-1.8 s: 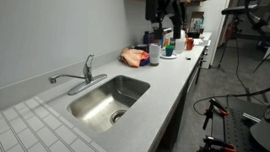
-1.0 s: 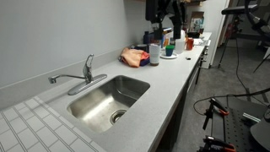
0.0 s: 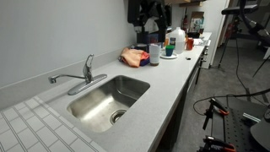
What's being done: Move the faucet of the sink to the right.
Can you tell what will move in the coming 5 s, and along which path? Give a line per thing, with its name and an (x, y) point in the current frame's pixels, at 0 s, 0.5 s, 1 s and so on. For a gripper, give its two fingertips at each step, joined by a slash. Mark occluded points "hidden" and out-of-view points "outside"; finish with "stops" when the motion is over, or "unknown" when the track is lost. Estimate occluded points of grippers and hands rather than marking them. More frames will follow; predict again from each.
chrome faucet spout: (68, 77) (68, 77) (68, 77) (68, 77) (68, 77) (68, 77) (68, 77) (68, 77) (68, 77) (69, 77) (74, 77)
gripper: (161, 42)/(142, 43) (130, 40)/(111, 43) (105, 41)/(86, 44) (105, 41)/(86, 45) (99, 45)/(80, 48) (77, 52)/(54, 56) (58, 59)/(34, 62) (50, 68)/(26, 72) (45, 75)/(21, 81) (58, 77)/(39, 85) (69, 75)/(51, 85)

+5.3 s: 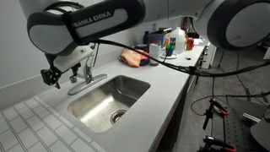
chrome faucet spout: (81, 77) (92, 75) (96, 73) (100, 71) (104, 68) stops
gripper: (75, 75)/(59, 86) (88, 74)/(73, 85) (91, 74)/(77, 85) (96, 72)/(84, 84) (106, 68)/(95, 78) (104, 58)/(92, 67) (103, 51)/(90, 59) (110, 54)/(97, 62) (114, 61)/(103, 70) (115, 67)/(104, 76) (114, 69)/(103, 78)

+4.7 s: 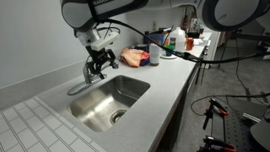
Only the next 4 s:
gripper: (115, 68)/(104, 78) (113, 69)/(103, 79) (110, 62)/(99, 72) (112, 42)/(101, 50) (126, 31)/(116, 38) (132, 33)/(123, 36) (135, 37)/(127, 39) (137, 38)/(129, 39) (137, 38)/(129, 39)

